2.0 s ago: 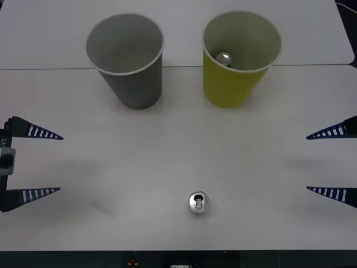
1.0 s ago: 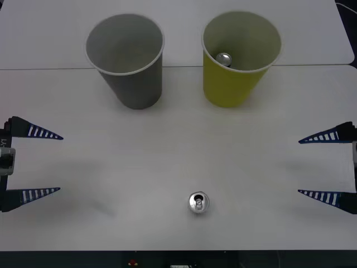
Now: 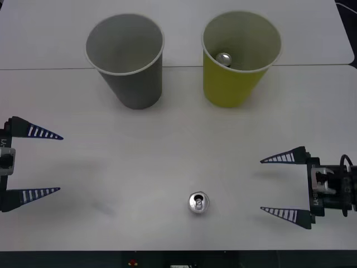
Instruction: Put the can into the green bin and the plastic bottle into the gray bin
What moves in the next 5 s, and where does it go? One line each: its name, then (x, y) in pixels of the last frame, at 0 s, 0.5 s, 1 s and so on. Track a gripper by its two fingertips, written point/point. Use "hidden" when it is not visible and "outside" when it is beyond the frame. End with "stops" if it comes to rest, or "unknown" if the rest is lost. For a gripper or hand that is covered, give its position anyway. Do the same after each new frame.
black drink can with silver top: (199, 203) (199, 203) (199, 203) (199, 203) (199, 203) (198, 202) (197, 200) (210, 196) (228, 180) (246, 159) (266, 139)
robot's right gripper: (263, 206)/(262, 164) (239, 214)/(239, 172) (219, 220)/(221, 180) (200, 221)/(204, 182) (186, 219)/(192, 181) (187, 209)/(189, 191) (188, 201)/(188, 198) (197, 198)/(198, 196) (216, 180)/(216, 178) (231, 158)/(232, 156) (248, 143)/(249, 141)

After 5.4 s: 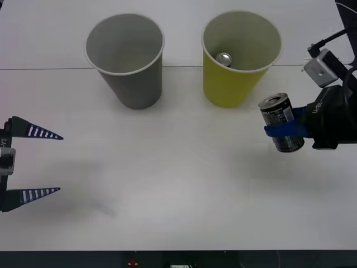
black drink can with silver top: (282, 123) (292, 83) (287, 52) (271, 29) (262, 26) (253, 41) (245, 58) (236, 76) stops
robot's right gripper: (268, 122)/(269, 121) (278, 83)/(280, 82) (273, 53)/(275, 52) (258, 31)/(260, 30) (251, 28)/(253, 26) (243, 35)/(259, 21) (239, 36)/(264, 13) (251, 45)/(269, 21) (264, 90)/(274, 53) (275, 126)/(277, 81) (285, 157)/(282, 111)

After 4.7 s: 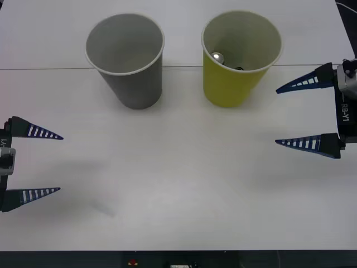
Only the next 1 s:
robot's right gripper: (279, 139)/(279, 94) (289, 167)/(285, 120) (293, 182)/(288, 135)

